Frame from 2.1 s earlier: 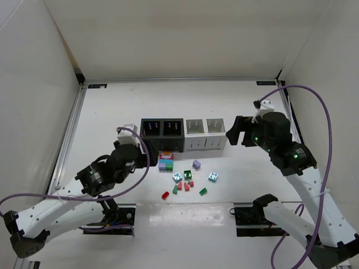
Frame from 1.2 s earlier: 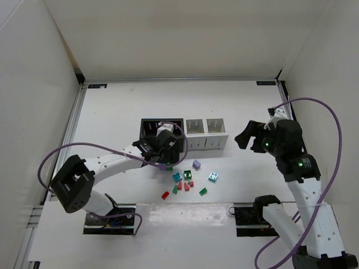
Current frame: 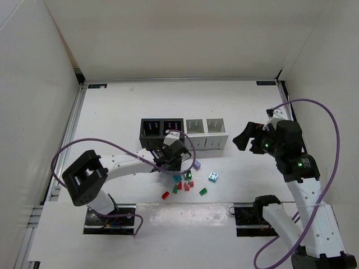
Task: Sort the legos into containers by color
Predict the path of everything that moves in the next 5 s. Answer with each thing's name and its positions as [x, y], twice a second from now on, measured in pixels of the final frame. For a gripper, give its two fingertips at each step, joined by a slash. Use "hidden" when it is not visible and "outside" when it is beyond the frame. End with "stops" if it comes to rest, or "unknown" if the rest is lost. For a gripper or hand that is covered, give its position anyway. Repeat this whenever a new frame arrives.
red rounded lego with flower print: hidden [186, 154] [191, 162] [193, 163] [196, 158] [206, 140] [215, 123] [215, 125] [215, 131] hidden hidden
long teal lego brick: hidden [177, 160] [180, 166] [182, 166] [183, 165] [180, 164] [170, 155] [169, 154] [175, 157] [184, 158] [190, 160]
robot's left gripper: [161, 162]/[175, 165] [175, 154]/[186, 166] [179, 159]/[188, 173] [181, 158]/[189, 173] [181, 155]/[190, 170] [175, 154]/[185, 168] [163, 149]/[176, 158] [161, 148]/[174, 157] [167, 150]/[179, 160] [184, 150]/[190, 166] [189, 152]/[190, 170]
robot's right gripper: [234, 139]/[250, 141] [216, 149]/[226, 146] [196, 153]/[204, 148] [188, 156]/[196, 153] [190, 158]/[192, 157] [205, 141]/[209, 141] [213, 123]/[219, 123] [211, 122]/[219, 121] [208, 126]/[220, 125] [200, 136]/[205, 134] [194, 152]/[197, 150]

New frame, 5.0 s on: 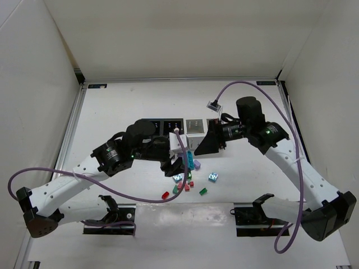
long teal lego brick: [190, 160] [192, 161] [192, 160] [195, 157] [202, 149] [201, 147] [201, 146] [205, 145] [224, 136] [240, 137] [242, 138]
purple square lego brick: hidden hidden hidden hidden [195, 145] [193, 142] [194, 141] [195, 140] [186, 120] hidden hidden
green square lego brick: hidden hidden hidden [191, 163] [196, 154] [195, 153] [195, 152] [198, 151] [218, 139] [234, 140] [235, 141]
robot's left gripper: [189, 152]/[191, 170] [192, 151]/[194, 170] [193, 149]/[197, 168] [193, 145]/[198, 168] [170, 135]/[184, 151] [197, 138]/[200, 146] [199, 138]/[198, 143] [197, 138]/[197, 142] [187, 120]/[190, 124] [191, 123]/[198, 125] [189, 124]/[201, 129]
robot's right gripper: [194, 152]/[197, 150] [189, 157]/[193, 154] [189, 155]/[191, 154] [191, 152]/[193, 151] [198, 144]/[200, 143] [196, 143]/[196, 141] [199, 141]/[199, 140] [202, 140]/[202, 139] [223, 130]/[226, 130] [240, 132]/[244, 133] [240, 133]/[245, 134]

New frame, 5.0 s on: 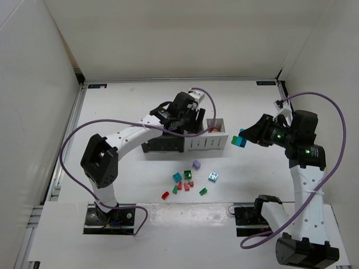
long teal lego brick: [242, 138] [237, 137] [219, 136] [211, 132] [209, 130] [208, 131] [229, 123] [232, 127] [234, 128] [227, 128] [187, 124]
green square lego brick: [235, 141] [231, 139] [213, 139] [204, 135] [202, 133] [200, 134] [187, 120] hidden hidden hidden hidden
robot's left gripper: [189, 124]/[201, 129] [192, 122]/[207, 130] [207, 125]/[208, 133] [207, 128]/[204, 139] [207, 130]/[204, 139] [205, 132]/[203, 136] [188, 120]/[191, 124] [171, 130]/[178, 132] [168, 127]/[176, 128] [160, 125]/[178, 129] [116, 140]/[137, 135]
robot's right gripper: [240, 133]/[245, 134] [237, 132]/[241, 133] [213, 135]/[214, 134] [209, 127]/[210, 125] [207, 126]/[208, 123] [207, 127]/[207, 124] [228, 119]/[230, 117] [232, 123]/[235, 123] [232, 124]/[236, 124] [231, 125]/[235, 125] [184, 120]/[187, 117]

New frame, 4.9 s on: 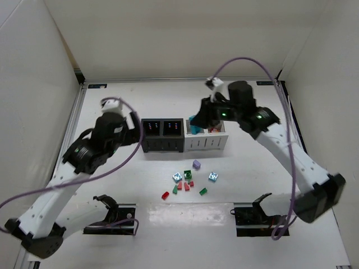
long teal lego brick: [195, 125] [151, 120] [151, 126] [155, 133] [155, 133] [155, 133] [155, 133] [155, 133] [155, 133] [155, 133] hidden
dark green hollow lego brick: [188, 175] [188, 175] [188, 175] [188, 175] [188, 175] [188, 175] [188, 175] [188, 174] [187, 171] [186, 167] hidden
robot's left gripper: [123, 133]/[143, 130] [98, 167]/[117, 158] [99, 164]/[120, 156] [103, 163]/[124, 156] [117, 161]/[138, 157] [158, 164]/[177, 166] [168, 169]/[186, 170] [168, 174]/[184, 173] [169, 176]/[183, 174] [167, 171]/[182, 167] [166, 169]/[181, 166]
robot's right gripper: [191, 122]/[195, 119] [147, 118]/[150, 114] [146, 123]/[150, 120] [149, 127]/[156, 121] [194, 136]/[205, 132] [233, 148]/[246, 151] [246, 149]/[259, 154] [247, 151]/[259, 155] [244, 154]/[257, 157] stops

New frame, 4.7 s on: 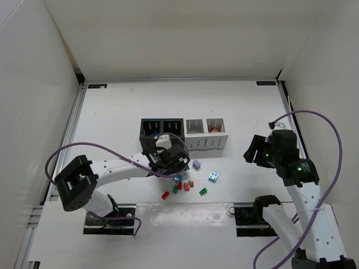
dark green hollow lego brick: [186, 167] hidden hidden [171, 127] hidden hidden hidden [174, 134] stops
robot's left gripper: [166, 171]/[182, 167] [169, 158]/[184, 156] [157, 140]/[172, 137] [156, 126]/[169, 125] [150, 132]/[168, 132] [149, 133]/[169, 133] [151, 163]/[169, 168] [141, 178]/[159, 180] [140, 178]/[158, 181] [138, 179]/[157, 182] [136, 177]/[154, 180]
robot's right gripper: [245, 155]/[257, 158] [243, 155]/[256, 158] [243, 153]/[256, 156] [241, 148]/[253, 152] [243, 147]/[255, 151] [240, 146]/[252, 149] [209, 170]/[220, 168] [201, 189]/[212, 187] [197, 190]/[208, 189] [198, 190]/[204, 190] [190, 158]/[197, 158]

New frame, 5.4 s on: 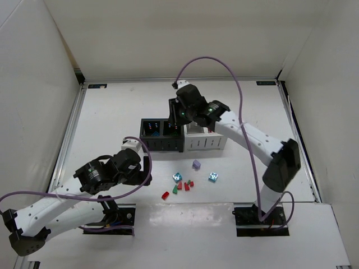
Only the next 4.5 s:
robot's left gripper: [131, 175]/[151, 178] [129, 176]/[149, 178] [149, 175]/[166, 182] [173, 189]/[185, 198] [175, 186]/[185, 194] [171, 185]/[181, 193] [173, 186]/[178, 189] [169, 180]/[172, 182] [161, 129]/[164, 130] [165, 123]/[178, 129]
robot's right gripper: [170, 121]/[176, 119] [166, 127]/[175, 124] [188, 129]/[199, 127] [221, 142]/[232, 142] [226, 145]/[238, 146] [228, 147]/[239, 148] [228, 147]/[240, 148] [230, 146]/[241, 147] [222, 142]/[233, 143] [219, 141]/[230, 141]

